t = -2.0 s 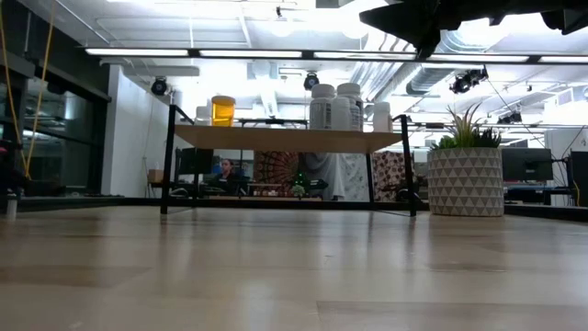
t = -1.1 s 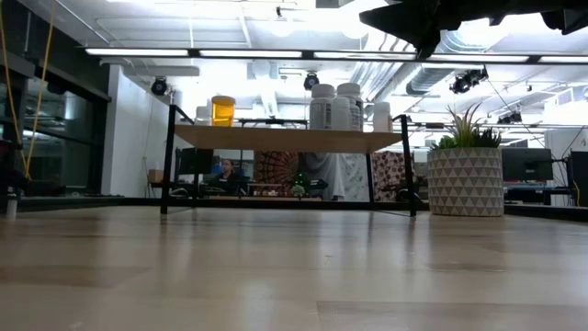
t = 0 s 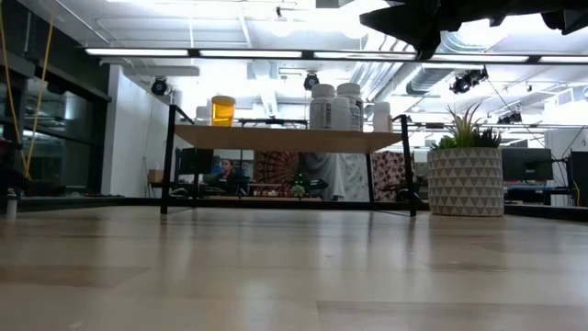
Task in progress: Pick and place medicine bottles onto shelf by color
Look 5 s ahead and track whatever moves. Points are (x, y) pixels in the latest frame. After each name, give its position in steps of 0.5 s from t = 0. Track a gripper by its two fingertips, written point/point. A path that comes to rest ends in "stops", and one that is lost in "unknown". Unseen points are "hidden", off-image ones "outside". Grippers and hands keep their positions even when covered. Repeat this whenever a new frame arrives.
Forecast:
white bottle with blue label: hidden hidden hidden (181, 40) (231, 56) (260, 91) (267, 105) (266, 109) (265, 109) (269, 110) (272, 110)
robot's left gripper: outside outside outside (122, 16)/(97, 17) (237, 37)/(236, 33) (260, 81)/(269, 76) (256, 91)/(266, 86) (255, 98)/(265, 93) (253, 98)/(265, 93) (263, 92)/(276, 84) (253, 1)/outside

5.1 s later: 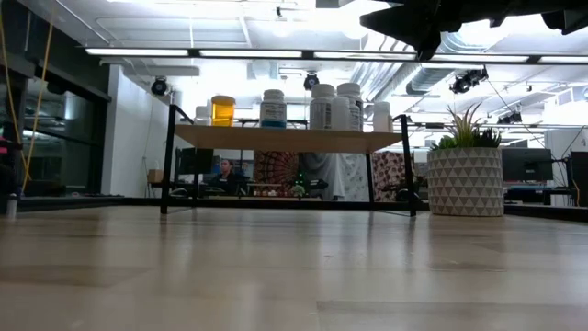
robot's right gripper: outside/(359, 20) outside/(358, 21) (353, 5)/(354, 28) stops

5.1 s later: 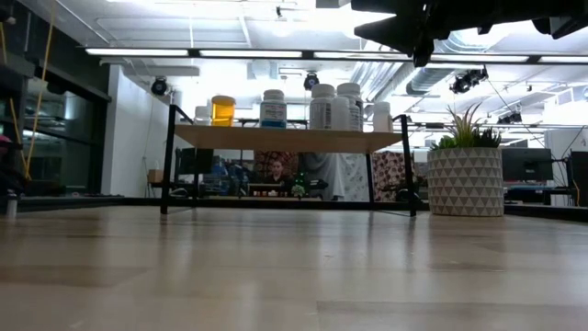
pink bottle: hidden hidden hidden hidden hidden hidden (73, 63) (165, 72) (204, 90) (205, 105) (205, 108)
robot's left gripper: outside outside outside outside outside outside (155, 28)/(140, 24) (207, 62)/(207, 59) (205, 91)/(207, 88) (207, 107)/(209, 105) (207, 107)/(210, 105)

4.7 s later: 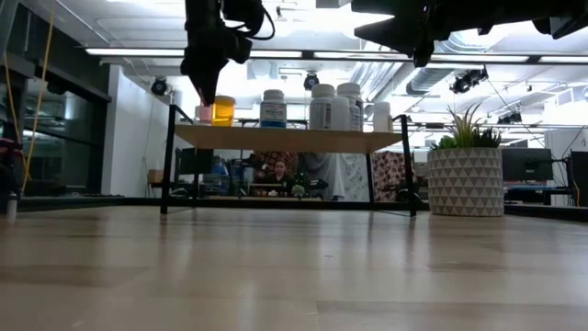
robot's left gripper: (207, 107)/(210, 105) (206, 107)/(210, 105) (200, 113)/(204, 112) (202, 116)/(206, 114) (200, 117)/(207, 114) (194, 104)/(202, 100) (197, 71)/(206, 61) outside outside outside outside

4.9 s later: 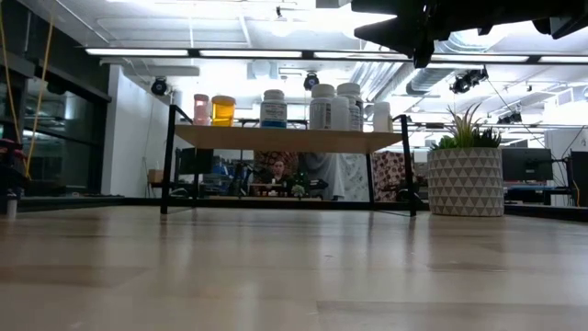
robot's left gripper: outside outside outside outside outside outside outside outside outside outside (219, 11)/(219, 1)

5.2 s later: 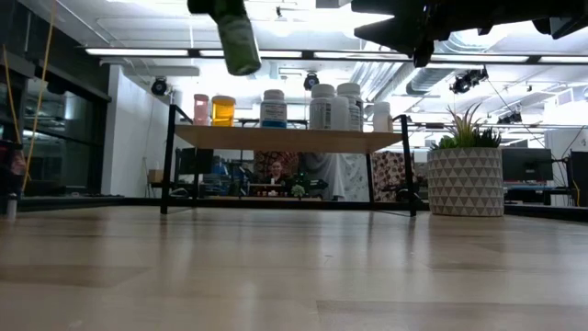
green bottle: (237, 40) (245, 85) (248, 99) (248, 100) (251, 101) (248, 103) stops
robot's left gripper: (231, 33)/(238, 19) (240, 81)/(251, 73) (243, 92)/(253, 88) (242, 92)/(252, 88) (245, 92)/(256, 88) (244, 93)/(256, 89) (246, 92)/(259, 88) (245, 91)/(257, 89) (259, 83)/(273, 78) (280, 13)/(294, 0) outside

